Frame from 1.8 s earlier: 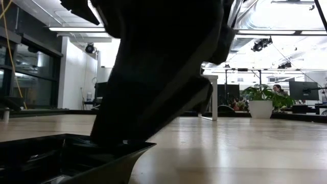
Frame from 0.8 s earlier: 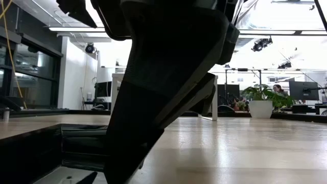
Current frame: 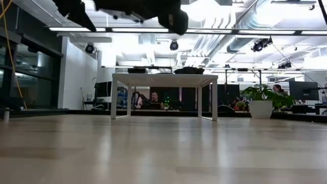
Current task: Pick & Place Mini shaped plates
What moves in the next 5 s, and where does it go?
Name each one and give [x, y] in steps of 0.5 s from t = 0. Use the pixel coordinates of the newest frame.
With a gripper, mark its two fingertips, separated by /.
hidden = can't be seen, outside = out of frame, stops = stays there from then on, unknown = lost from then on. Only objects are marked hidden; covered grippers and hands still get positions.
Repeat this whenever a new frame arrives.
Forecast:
black rectangular mini plate: [122, 6] [129, 26] [134, 42] [137, 56] [137, 60] [137, 65] [136, 64] [135, 66] [136, 67] stops
robot's left gripper: [95, 28]/[96, 31] [94, 29]/[95, 32] [89, 27]/[90, 31] [86, 27]/[86, 31] stops
robot's right gripper: [134, 20]/[134, 20] [136, 29]/[137, 30] [141, 44]/[141, 44] [145, 59]/[145, 60] [146, 61]/[146, 62] [144, 66]/[145, 66] [142, 65]/[143, 65] [141, 64]/[143, 66] [139, 63]/[144, 67] [139, 63]/[144, 67] [146, 48]/[151, 52]

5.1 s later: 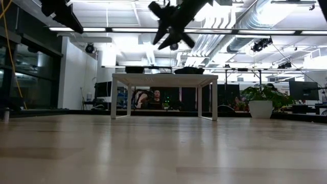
black square mini plate: hidden hidden hidden hidden hidden hidden hidden hidden hidden [19, 73] [91, 25]
robot's left gripper: [84, 30]/[84, 33] [83, 34]/[81, 35] [57, 49]/[51, 44] [17, 68]/[6, 61] outside outside outside outside outside [17, 71]/[17, 71] [80, 2]/[80, 2]
robot's right gripper: [152, 45]/[156, 49] [174, 31]/[178, 33] [183, 13]/[186, 16] outside outside outside outside outside outside outside outside

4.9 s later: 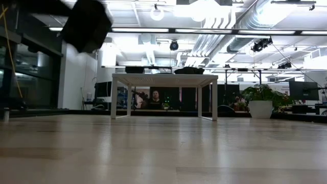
black square mini plate: [86, 26] [112, 20] [123, 30] [159, 18] [169, 20] [176, 21] [176, 21] [177, 21] [177, 21] [181, 18] [192, 12]
robot's left gripper: [75, 14]/[75, 14] [100, 6]/[100, 6] [112, 20]/[112, 20] [148, 10]/[148, 10] [165, 13]/[165, 13] [166, 13]/[166, 13] [166, 13]/[166, 13] [167, 11]/[167, 11] [168, 11]/[169, 11] [163, 12]/[170, 15] [162, 3]/[168, 7]
robot's right gripper: outside outside [196, 10]/[202, 14] [184, 21]/[190, 25] [190, 26]/[196, 28] [183, 28]/[190, 30] [186, 31]/[189, 32] [188, 32]/[188, 32] [188, 31]/[188, 31] [191, 26]/[191, 26] [196, 27]/[196, 27]

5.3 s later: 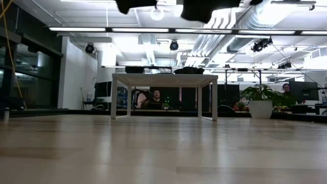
black square mini plate: [198, 8] [218, 1] hidden [188, 16] [188, 40] [189, 40] [190, 52] [191, 57] [191, 58] stops
robot's left gripper: outside/[155, 2] [143, 14]/[145, 20] [147, 12]/[149, 16] [146, 15]/[147, 20] [135, 14]/[136, 19] [117, 6]/[114, 6] [99, 11]/[93, 11] [98, 16]/[92, 16] stops
robot's right gripper: [208, 11]/[208, 11] outside outside [194, 21]/[194, 21] [192, 47]/[192, 47] [194, 46]/[194, 46] [196, 58]/[196, 58] [198, 64]/[198, 64] stops

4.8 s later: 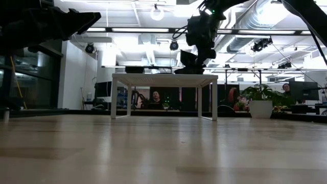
black square mini plate: [191, 59] [191, 63] [190, 66] [190, 70] stops
robot's left gripper: [98, 17]/[92, 17] [98, 17]/[92, 17] [98, 17]/[92, 17] [97, 15]/[93, 16] [93, 23]/[89, 24] [92, 40]/[88, 43] [89, 46]/[86, 49] stops
robot's right gripper: [199, 65]/[199, 65] [198, 64]/[199, 64] [199, 65]/[200, 66] [198, 51]/[199, 53] [205, 42]/[205, 44] [223, 47]/[223, 49] [228, 49]/[228, 52] [237, 47]/[236, 50] [244, 54]/[244, 56] [247, 63]/[246, 65] [247, 63]/[246, 65]

